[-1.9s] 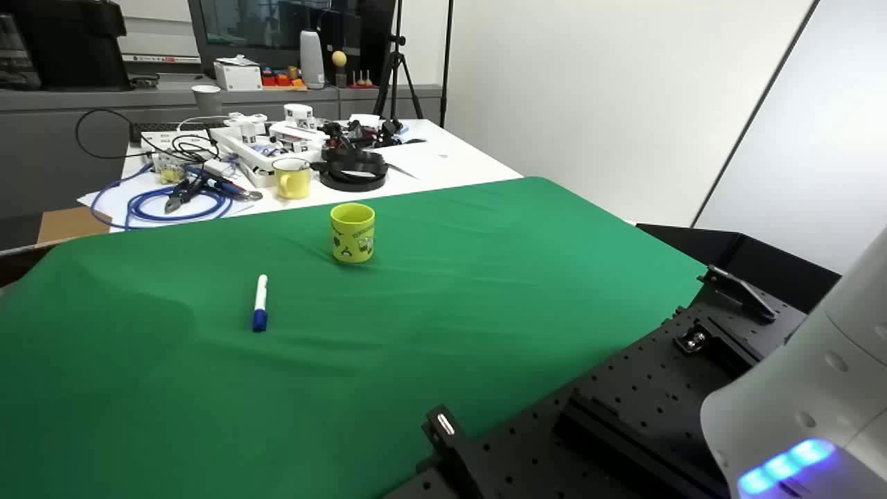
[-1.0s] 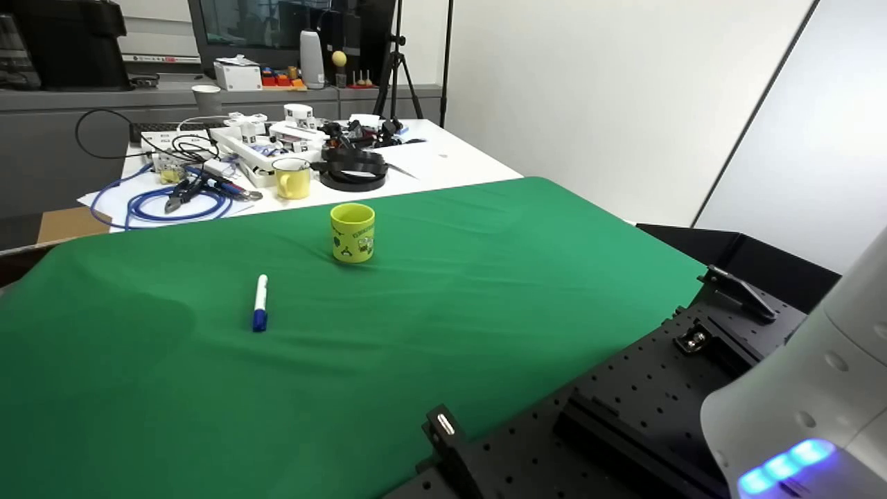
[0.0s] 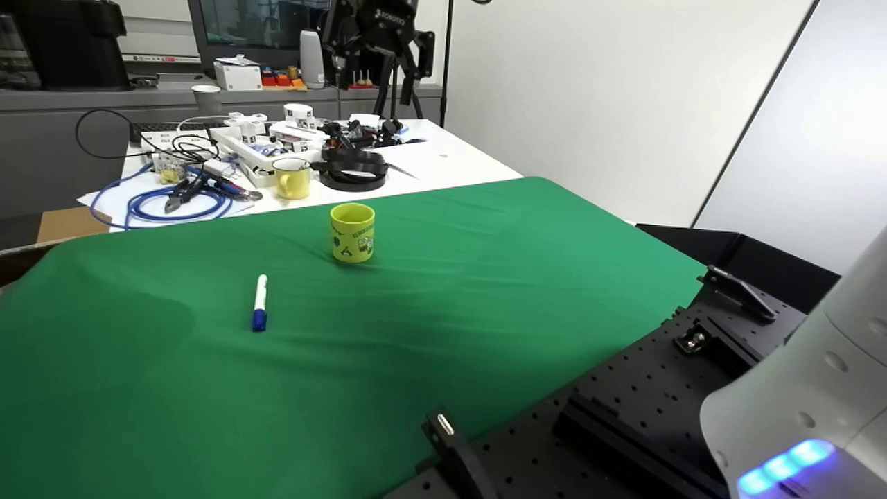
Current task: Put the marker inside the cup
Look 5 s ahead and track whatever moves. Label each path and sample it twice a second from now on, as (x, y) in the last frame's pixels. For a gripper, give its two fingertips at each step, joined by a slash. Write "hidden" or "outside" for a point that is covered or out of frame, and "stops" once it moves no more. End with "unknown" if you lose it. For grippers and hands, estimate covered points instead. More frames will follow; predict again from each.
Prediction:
gripper: (401, 105)/(345, 91) (382, 114)/(326, 102) (382, 114)/(326, 102) (317, 151)/(257, 142) (256, 200)/(191, 201) (276, 217)/(218, 225) (276, 216)/(217, 224) (276, 229)/(219, 238) (280, 250)/(225, 259) (287, 269)/(233, 279) (278, 285)/(250, 291)

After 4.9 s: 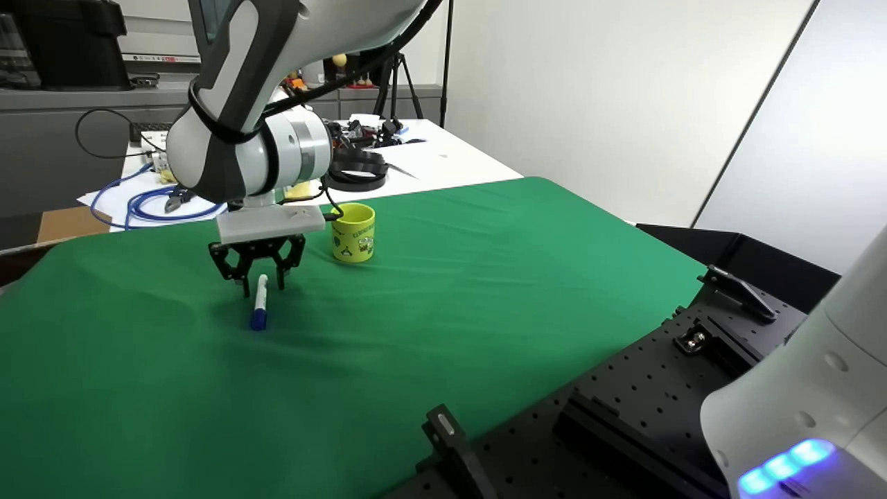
white marker with blue cap: (261, 304) (267, 300) (282, 270) (303, 225) (323, 180) (339, 177) (347, 177) (344, 176) (344, 158) (346, 148) (347, 152)
gripper: (280, 284)/(248, 291) (270, 290)/(260, 292) (261, 261)/(251, 263) (277, 198)/(268, 197) (329, 180)/(320, 177) (352, 184)/(345, 178) (351, 185)/(345, 178) (351, 187)/(345, 180) (344, 161)/(339, 154) stops

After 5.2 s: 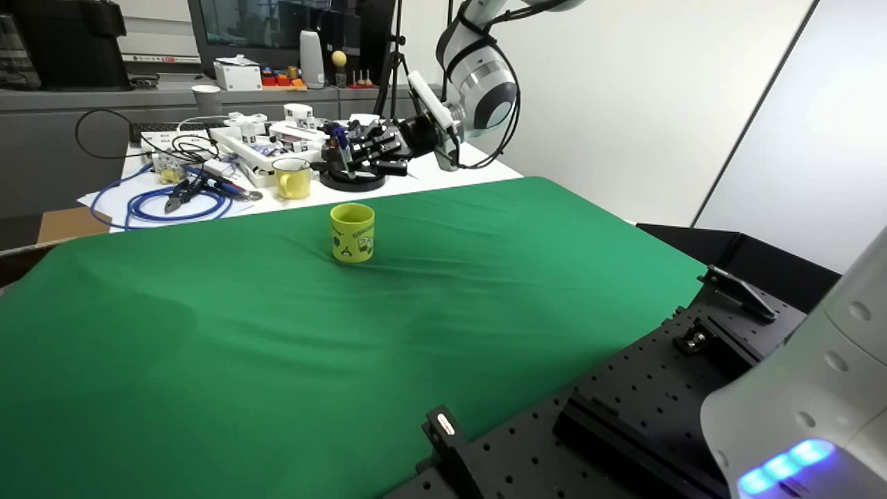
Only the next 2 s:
white marker with blue cap: (346, 154) (344, 165) (341, 173) (346, 188) (340, 195)
gripper: (349, 169)/(345, 163) (345, 182)/(341, 177) (344, 189)/(341, 184) (350, 202)/(347, 198) (347, 203)/(341, 193)

